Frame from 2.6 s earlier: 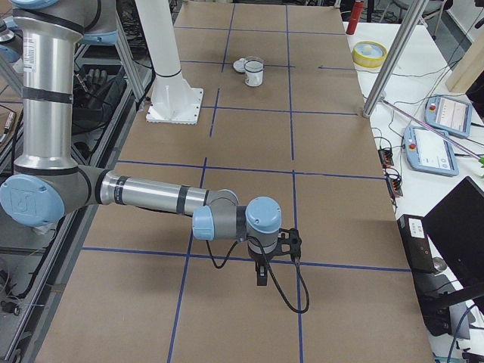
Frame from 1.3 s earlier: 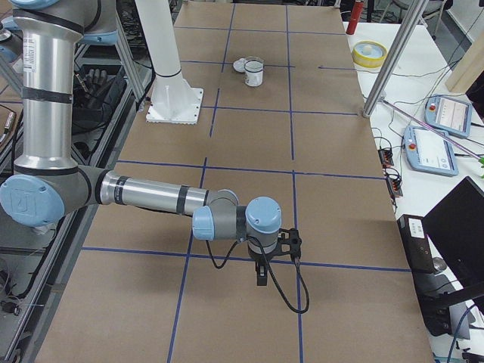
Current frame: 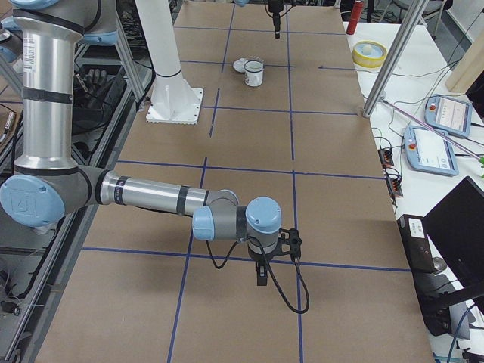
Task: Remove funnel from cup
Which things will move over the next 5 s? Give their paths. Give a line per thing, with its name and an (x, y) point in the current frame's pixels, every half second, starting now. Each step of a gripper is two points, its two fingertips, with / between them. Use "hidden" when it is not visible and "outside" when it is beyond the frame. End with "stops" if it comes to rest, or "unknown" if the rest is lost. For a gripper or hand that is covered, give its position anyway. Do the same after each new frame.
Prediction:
clear glass funnel: (254, 65) (254, 65) (254, 65) (254, 65) (254, 65) (255, 64) (259, 53) (271, 44) (297, 56) (320, 67) (320, 75)
robot's left gripper: (276, 36)/(277, 42) (263, 60)/(264, 68) (257, 68)/(259, 75) (256, 70)/(257, 75) (256, 71)/(257, 75) (256, 72)/(256, 73) (256, 57)/(256, 57) (276, 45)/(276, 45) (307, 52)/(308, 52) (325, 64)/(326, 63) (325, 71)/(326, 71)

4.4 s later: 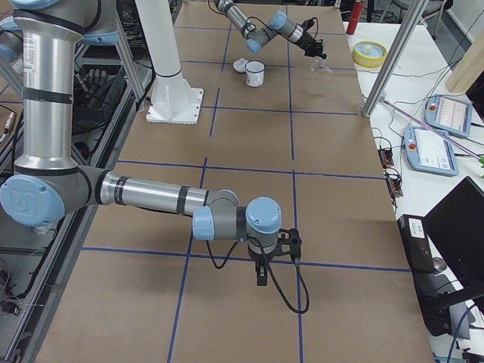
clear glass funnel: (320, 66) (320, 74) stops
robot's left gripper: (324, 62)/(325, 62) (326, 71)/(326, 71) (322, 74)/(326, 71) (310, 67)/(319, 63) (283, 42)/(289, 45) (255, 36)/(256, 42) (241, 50)/(241, 58) (241, 57)/(241, 64) (243, 61)/(243, 68) stops

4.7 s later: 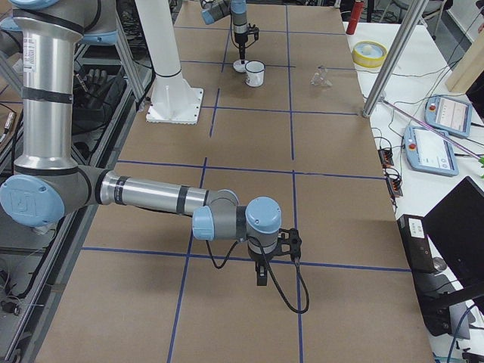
white lid with knob: (242, 66) (243, 64) (246, 62) (253, 57) (260, 51) (257, 58) (255, 63) stops
robot's left gripper: (243, 62)/(243, 68) (243, 63)/(243, 67) (246, 56)/(245, 59) (253, 39)/(253, 42) (261, 49)/(261, 52) (258, 58)/(258, 62) (255, 61)/(256, 64) stops

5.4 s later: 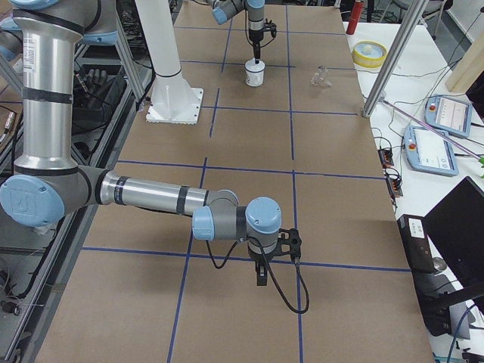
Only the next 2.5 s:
robot's left gripper: (255, 61)/(256, 67) (263, 46)/(263, 54) (278, 11)/(273, 19) outside outside outside

